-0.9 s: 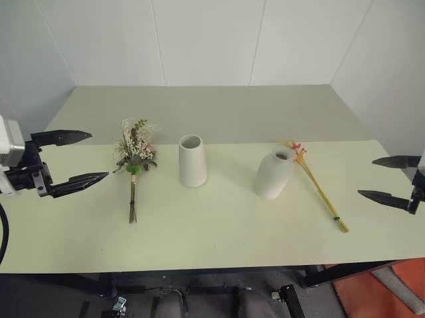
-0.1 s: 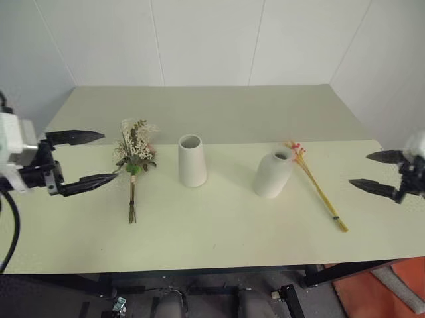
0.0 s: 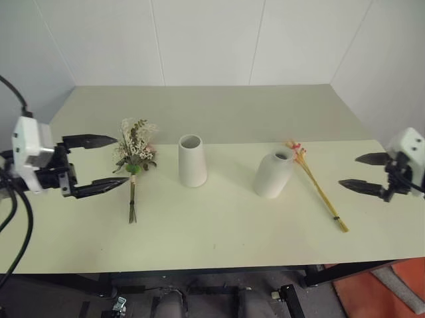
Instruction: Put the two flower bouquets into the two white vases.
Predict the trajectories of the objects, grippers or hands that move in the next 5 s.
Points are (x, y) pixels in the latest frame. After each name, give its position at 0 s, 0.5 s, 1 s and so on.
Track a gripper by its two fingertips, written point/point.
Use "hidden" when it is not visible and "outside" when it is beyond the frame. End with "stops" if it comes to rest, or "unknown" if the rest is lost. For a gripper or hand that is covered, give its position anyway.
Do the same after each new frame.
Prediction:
yellow wheat bouquet with pink flowers: (315, 182) (316, 182) (316, 181) (317, 178) (347, 78) (331, 61) (317, 72) (297, 78) (290, 100) (284, 114) (285, 114)
left gripper: (118, 140)/(129, 178) (147, 150)/(155, 187) (151, 157)/(161, 192) (153, 156)/(163, 191) (143, 151)/(153, 186) (140, 143)/(150, 180) (137, 144)/(147, 180) (134, 144)/(145, 181) (131, 149)/(147, 171) (132, 162)/(152, 174) (133, 171)/(150, 178)
right gripper: (355, 160)/(339, 182) (323, 167)/(307, 181) (318, 157)/(313, 183) (317, 156)/(316, 181) (344, 80)/(340, 86) (323, 68)/(319, 72) (309, 82)/(305, 86) (287, 111)/(283, 115) (303, 136)/(296, 152) (313, 156)/(306, 181) (313, 159)/(308, 186)

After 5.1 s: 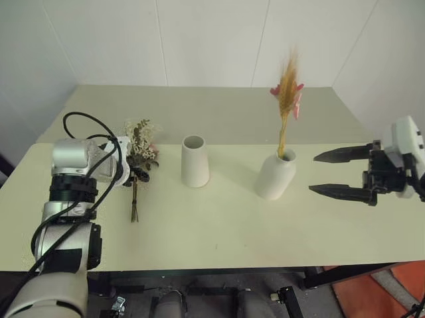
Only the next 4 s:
pink rose bouquet with greenery: (137, 161) (143, 160) (136, 44) (161, 36) (171, 48) (180, 58) (189, 68) (183, 83) (173, 103)
left gripper: (133, 172)/(149, 178) (137, 173)/(147, 176) (146, 60)/(153, 61) (173, 48)/(181, 50) (181, 68)/(188, 70) (189, 84)/(196, 86) (197, 98)/(203, 100) (187, 110)/(210, 127) (157, 113)/(173, 137)
right gripper: (313, 159)/(309, 187) (322, 159)/(316, 187) (329, 160)/(319, 187) (332, 162)/(318, 187) (336, 159)/(320, 184) (340, 156)/(322, 181) (343, 154)/(324, 178) stops

